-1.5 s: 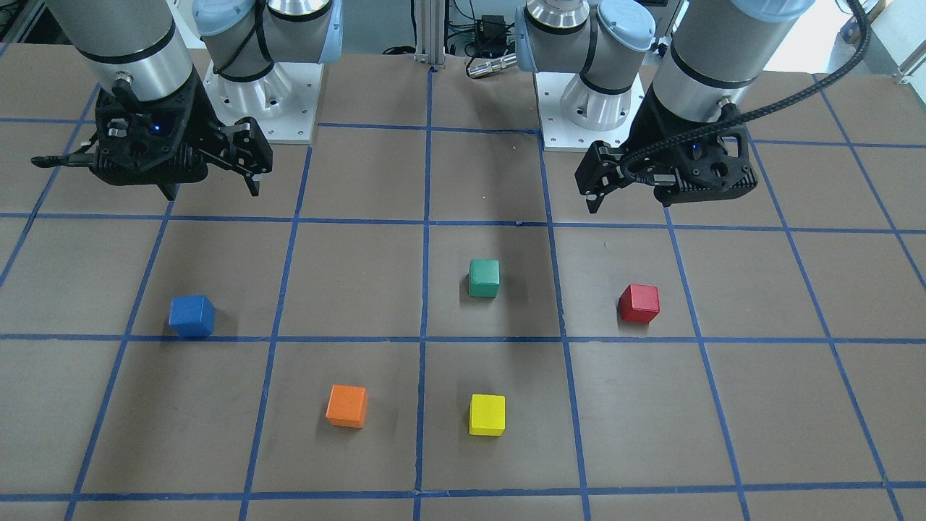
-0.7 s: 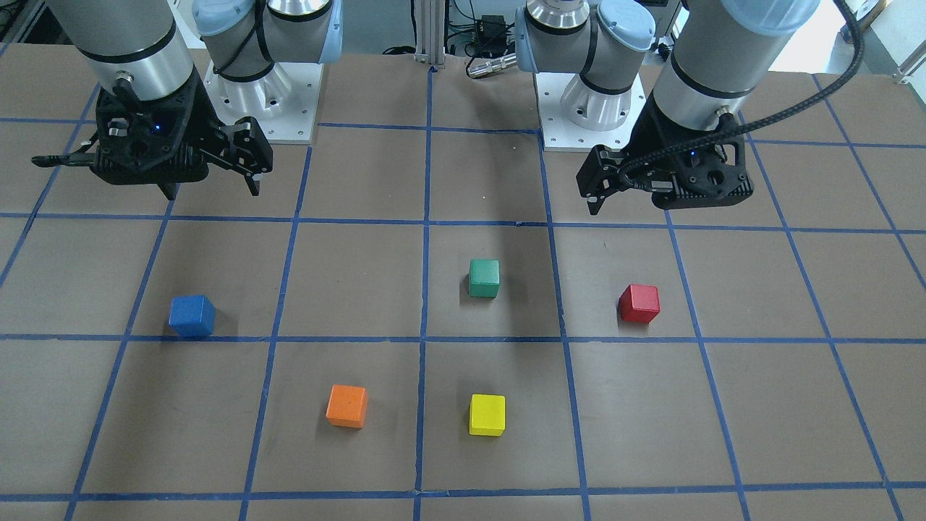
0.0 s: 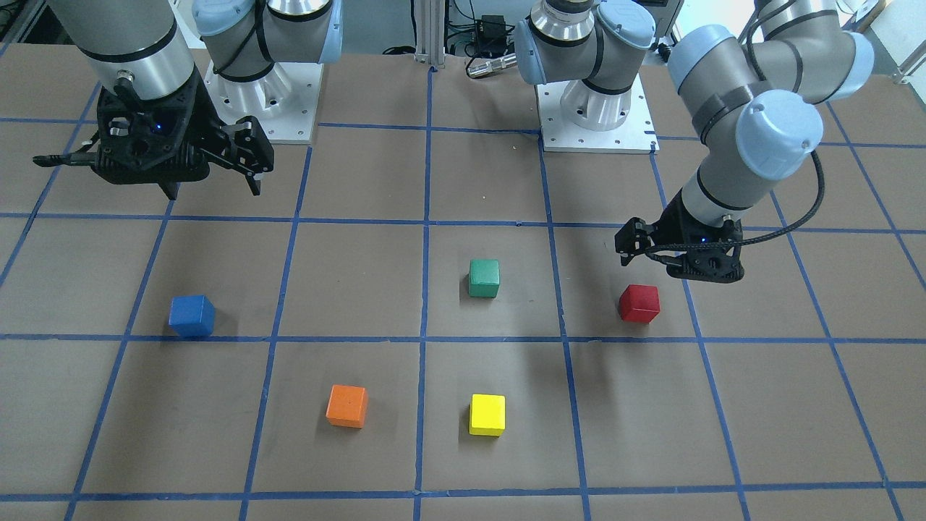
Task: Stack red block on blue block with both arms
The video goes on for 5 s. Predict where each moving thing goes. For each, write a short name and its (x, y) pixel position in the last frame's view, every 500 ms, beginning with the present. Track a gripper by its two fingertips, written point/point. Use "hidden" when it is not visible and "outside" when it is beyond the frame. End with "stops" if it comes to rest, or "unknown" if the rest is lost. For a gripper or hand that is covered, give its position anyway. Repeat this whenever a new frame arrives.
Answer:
red block: (639, 302) (639, 302) (639, 302) (622, 308) (599, 316) (558, 321) (475, 320) (432, 319) (423, 322) stops
robot's left gripper: (678, 267)/(624, 261) (669, 293)/(620, 284) (666, 307)/(622, 298) (661, 311)/(632, 306) (651, 318)/(620, 312) (581, 318)/(548, 316) (487, 315)/(453, 316) (445, 319)/(413, 320) (441, 326)/(409, 326) (485, 333)/(429, 334) (607, 301)/(541, 298)
robot's right gripper: (257, 190)/(181, 194) (258, 188)/(182, 192) (257, 188)/(182, 192) (257, 188)/(181, 191) (257, 188)/(181, 192) (256, 188)/(180, 192) (255, 188)/(179, 192) (253, 188)/(178, 192) (253, 189)/(178, 193) (259, 195)/(185, 199) (273, 224)/(201, 229)

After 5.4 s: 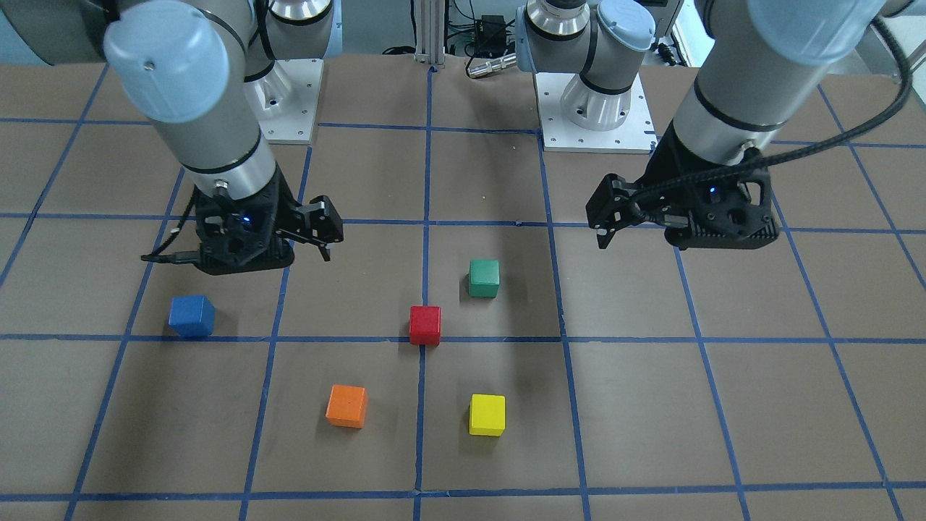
red block: (424, 324) (424, 324) (424, 324) (424, 324) (424, 324) (405, 317) (344, 312) (250, 316) (178, 313) stops
robot's left gripper: (677, 245)/(605, 244) (716, 208)/(640, 210) (686, 186)/(613, 188) (673, 177)/(604, 179) (672, 178)/(603, 180) (680, 192)/(609, 193) stops
robot's right gripper: (329, 254)/(261, 262) (418, 279)/(359, 289) (442, 303)/(387, 312) (446, 310)/(394, 319) (443, 313)/(405, 320) (439, 307)/(409, 313) (356, 298)/(321, 298) (251, 310)/(216, 309) (199, 304)/(164, 306) (183, 298)/(149, 302) (187, 294)/(154, 299)

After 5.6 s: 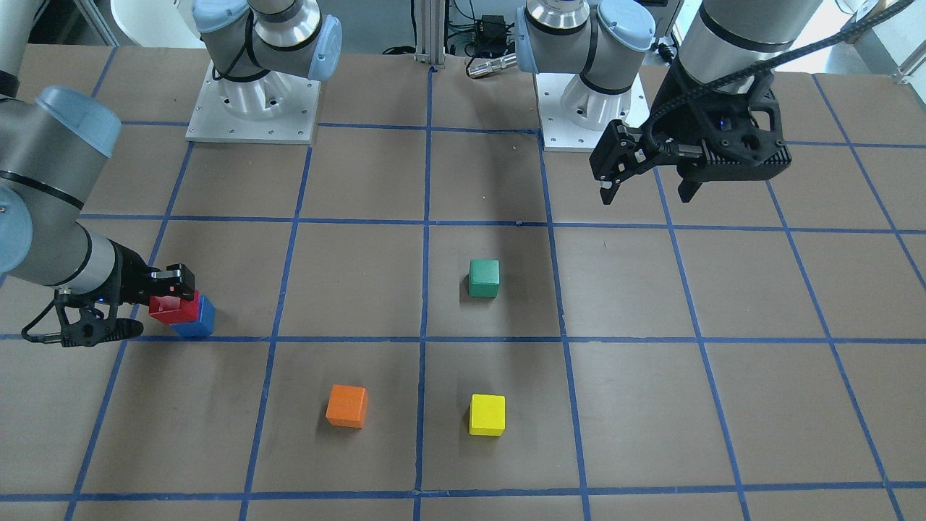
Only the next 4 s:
robot's right gripper: (192, 294)/(159, 299) (194, 293)/(160, 298) (195, 291)/(147, 298) (182, 283)/(116, 291) (238, 245)/(167, 252) (269, 222)/(196, 229) (257, 220)/(183, 225) (232, 211)/(158, 213) (235, 198)/(159, 200)

